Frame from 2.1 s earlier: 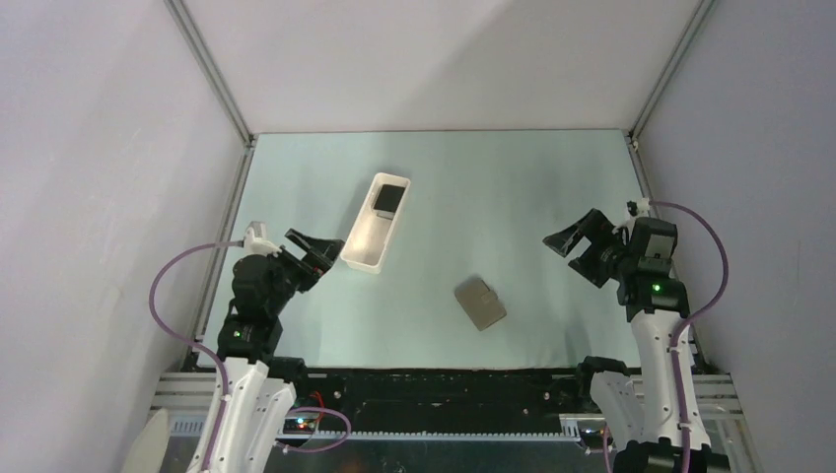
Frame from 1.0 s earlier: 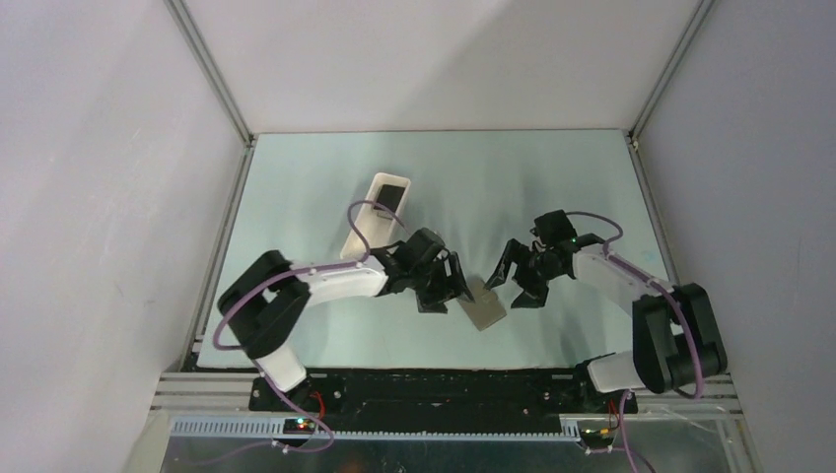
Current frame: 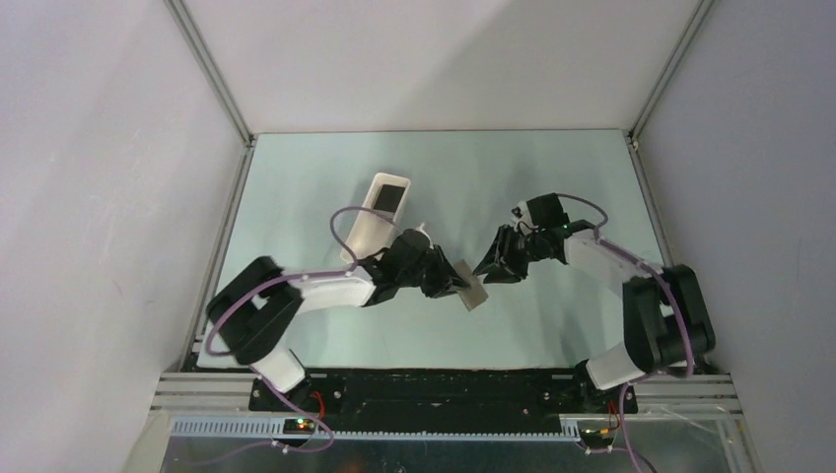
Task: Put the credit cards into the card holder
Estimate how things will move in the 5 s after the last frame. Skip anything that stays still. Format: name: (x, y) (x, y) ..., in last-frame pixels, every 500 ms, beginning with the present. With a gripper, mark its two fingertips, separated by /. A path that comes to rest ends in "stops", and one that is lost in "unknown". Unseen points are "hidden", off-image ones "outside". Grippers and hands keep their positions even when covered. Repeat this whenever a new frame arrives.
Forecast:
taupe card holder wallet: (469, 285) (453, 247) (446, 242) (462, 235) (469, 226) (473, 222) (471, 224) (458, 230) (441, 238) (423, 245) (425, 245)
robot's left gripper: (466, 286)/(468, 285) (451, 249)/(451, 248) (447, 244)/(448, 244) (408, 241)/(428, 236) (405, 236)/(421, 224) (419, 231)/(432, 219) (420, 214)/(424, 210) (452, 219)/(453, 218) (425, 226)/(425, 226) (414, 235)/(414, 235) (418, 236)/(418, 236)
robot's right gripper: (475, 273)/(483, 279) (485, 244)/(498, 255) (451, 253)/(452, 254) (465, 249)/(465, 248) (484, 229)/(484, 228) (482, 225)/(483, 224) (490, 222)/(491, 222) (476, 228)/(477, 227) (445, 256)/(474, 217) (468, 273)/(483, 254) (441, 258)/(441, 257)

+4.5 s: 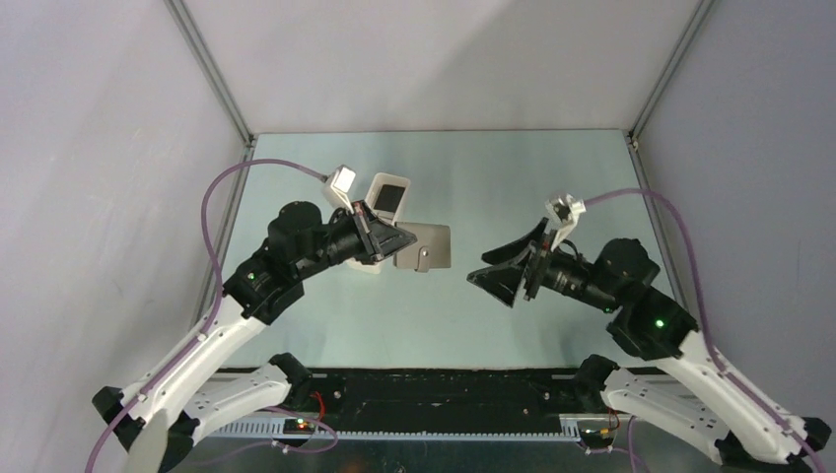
taupe card holder wallet: (422, 246) (425, 245) (428, 243) (430, 243) (431, 252) (437, 273) (448, 274) (458, 266) (464, 255) (456, 259) (434, 279)
robot's left gripper: (414, 236)/(414, 236) (418, 236)/(418, 236) (424, 236)/(424, 236) (424, 232)/(424, 232) (428, 245)/(428, 245) (432, 262)/(432, 262) (443, 275)/(445, 277) (436, 255)/(451, 262) (444, 275)/(455, 279) (446, 273)/(446, 273) (433, 270)/(433, 270)
robot's right gripper: (466, 272)/(479, 254) (441, 258)/(441, 257) (432, 260)/(434, 259) (424, 259)/(425, 257) (413, 284)/(411, 278) (462, 261)/(470, 244) (452, 287)/(452, 287) (465, 267)/(465, 267) (474, 253)/(474, 253) (475, 249)/(483, 243) (473, 253)/(496, 249)

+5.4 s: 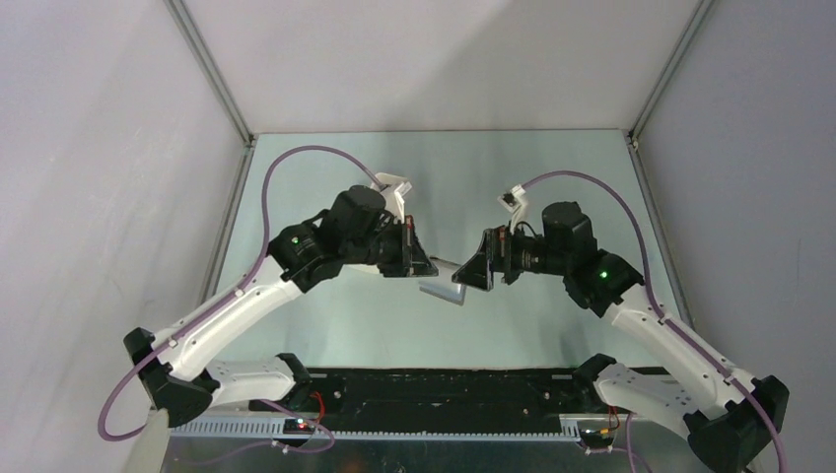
taupe card holder wallet: (443, 280) (443, 271) (446, 280) (452, 275) (453, 263) (455, 254) (456, 255) (456, 262) (458, 271) (468, 263) (469, 262)
robot's left gripper: (436, 270)/(436, 270) (443, 268)/(443, 268) (444, 276)/(444, 276) (442, 274)/(446, 276) (389, 254)/(416, 260) (418, 246)/(437, 255) (443, 242)/(443, 242) (449, 261)/(449, 261) (446, 253)/(455, 260) (426, 259)/(436, 266) (434, 262)/(441, 267)
robot's right gripper: (453, 276)/(473, 265) (451, 279)/(474, 260) (458, 283)/(476, 257) (458, 267)/(458, 267) (468, 252)/(468, 252) (468, 248)/(468, 248) (468, 254)/(475, 250) (462, 254)/(468, 250) (460, 254)/(460, 254) (471, 246)/(471, 246) (472, 246)/(472, 246)

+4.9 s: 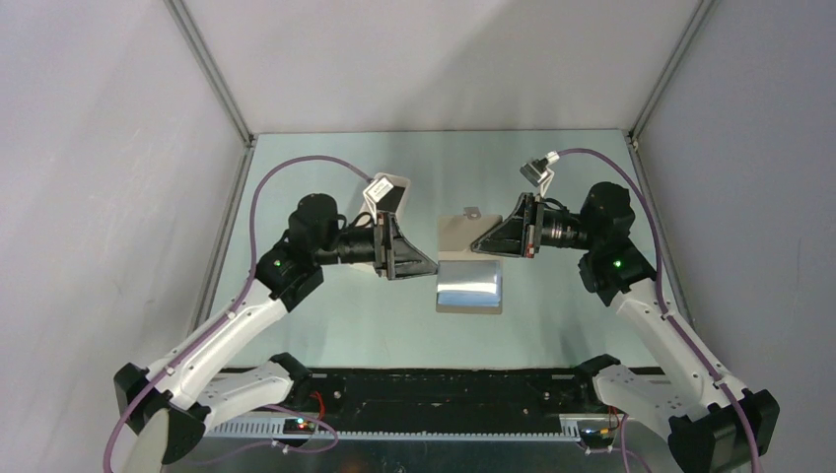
taupe card holder wallet: (469, 263) (469, 260) (469, 258) (471, 255) (475, 252) (478, 248) (466, 240) (458, 241) stops
robot's left gripper: (432, 262)/(440, 267) (450, 259)/(455, 263) (457, 251)/(457, 251) (455, 251)/(455, 251) (454, 256)/(458, 260) (455, 258)/(459, 259) (455, 250)/(455, 250) (438, 256)/(438, 256) stops
robot's right gripper: (472, 246)/(472, 246) (470, 248)/(470, 248) (472, 246)/(472, 246) (486, 252)/(491, 248) (465, 243)/(465, 243) (483, 227)/(483, 227) (487, 227)/(499, 231) (480, 264)/(496, 256) (431, 292)/(450, 277) (427, 280)/(450, 262) (421, 297)/(446, 273)

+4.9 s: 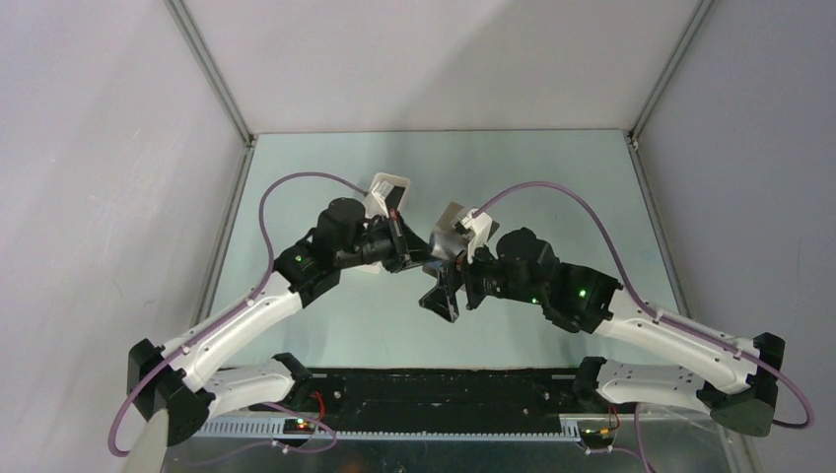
taupe card holder wallet: (455, 246) (454, 249) (452, 252) (449, 258) (446, 261) (446, 267) (447, 277) (448, 280) (453, 271) (448, 266) (433, 294)
robot's left gripper: (442, 255)/(442, 255) (442, 258)/(442, 258) (441, 263)/(441, 263) (439, 268)/(439, 268) (438, 268)/(438, 268) (442, 270)/(442, 270) (442, 278)/(442, 278) (444, 274)/(444, 274) (436, 262)/(444, 266) (381, 246)/(409, 246) (377, 251)/(406, 251)
robot's right gripper: (421, 299)/(444, 275) (435, 269)/(461, 249) (439, 260)/(467, 242) (441, 255)/(463, 237) (444, 270)/(456, 250) (445, 268)/(457, 247) (447, 275)/(450, 253) (446, 288)/(443, 276) (444, 272)/(444, 272) (444, 265)/(444, 265) (438, 274)/(463, 275)

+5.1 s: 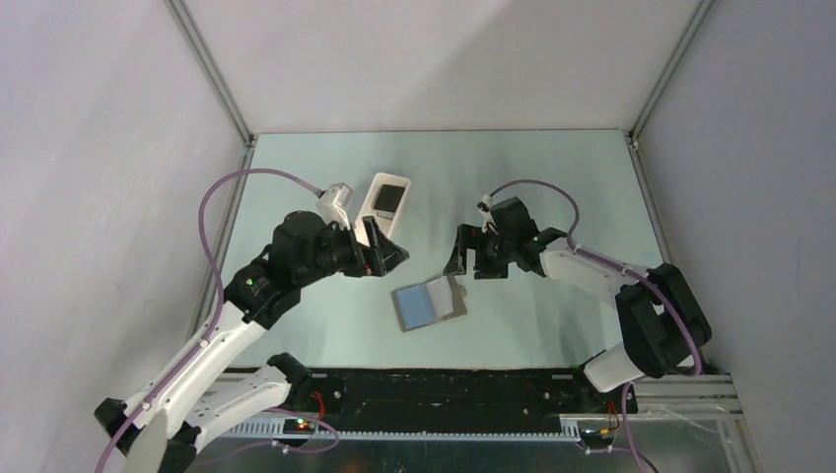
white rectangular tray: (375, 222) (375, 222) (375, 222) (387, 227) (420, 240) (440, 247) (442, 247) (440, 246) (435, 244) stops
stack of black credit cards: (388, 199) (388, 199) (388, 199) (403, 205) (445, 221) (470, 233) (472, 235) (471, 236) (469, 237) (465, 246) (464, 247)
robot's left gripper: (377, 251)/(406, 252) (367, 275)/(397, 266) (366, 239)/(394, 233) (388, 244)/(390, 244) (412, 260)/(412, 260) (428, 270)/(428, 270) (423, 257)/(429, 270) (421, 210)/(451, 217) (444, 242)/(459, 238) (439, 250)/(450, 247) (442, 246)/(448, 244)
robot's right gripper: (445, 272)/(472, 275) (442, 262)/(466, 263) (434, 265)/(452, 266) (449, 254)/(466, 257) (473, 240)/(490, 243) (493, 232)/(510, 238) (498, 232)/(517, 239) (494, 229)/(508, 235) (492, 236)/(494, 236) (488, 253)/(488, 253) (485, 254)/(485, 254)

